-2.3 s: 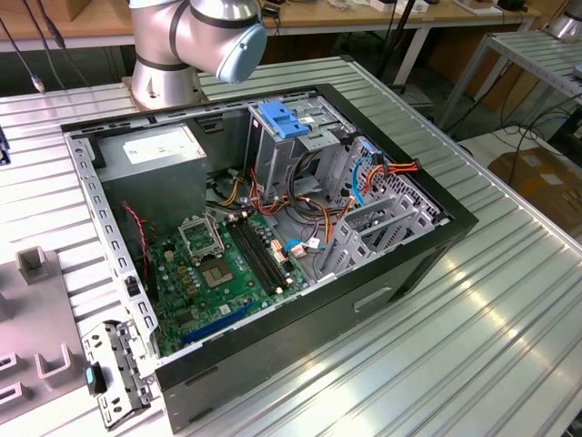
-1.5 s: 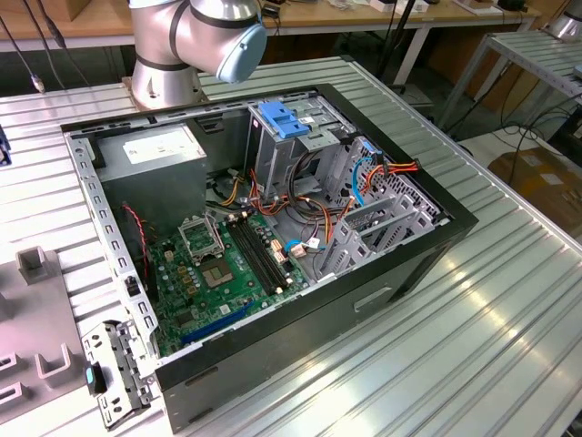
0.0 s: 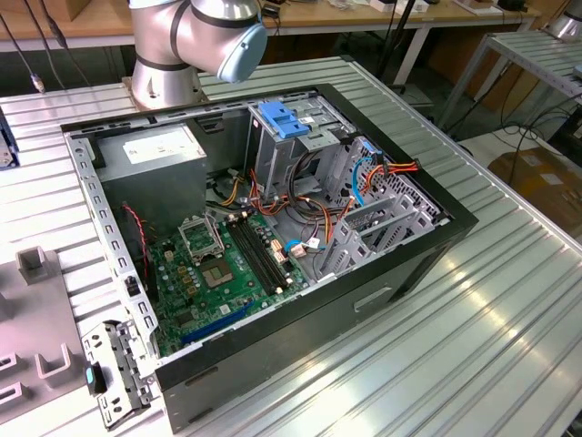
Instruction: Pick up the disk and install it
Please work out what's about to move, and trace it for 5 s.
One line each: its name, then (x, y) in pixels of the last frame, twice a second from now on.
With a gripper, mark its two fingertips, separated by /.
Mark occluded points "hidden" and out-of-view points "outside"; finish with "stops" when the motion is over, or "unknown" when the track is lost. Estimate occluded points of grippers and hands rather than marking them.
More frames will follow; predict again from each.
hard disk in blue caddy: (6, 144) (8, 137) (10, 132) (11, 127) (14, 120) (15, 113) (19, 105) (22, 100) (25, 96) (28, 93) (32, 91)

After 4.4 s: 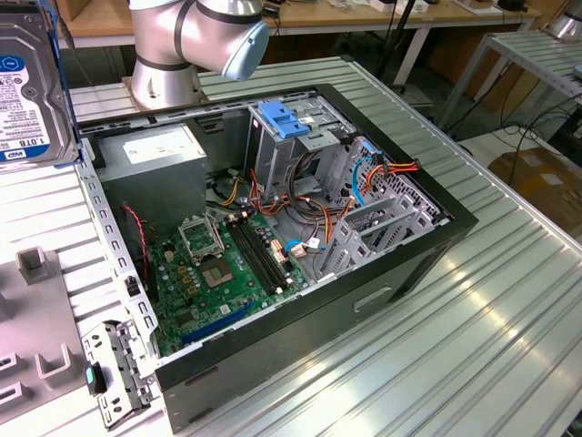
hard disk in blue caddy: (27, 94) (31, 92) (35, 90) (38, 89) (42, 89) (48, 88) (55, 87) (66, 86) (77, 86) (88, 85) (97, 84)
gripper: outside outside outside outside outside outside outside (6, 49)/(10, 68) (25, 48)/(30, 66) (37, 48)/(43, 65) (50, 47)/(56, 64)

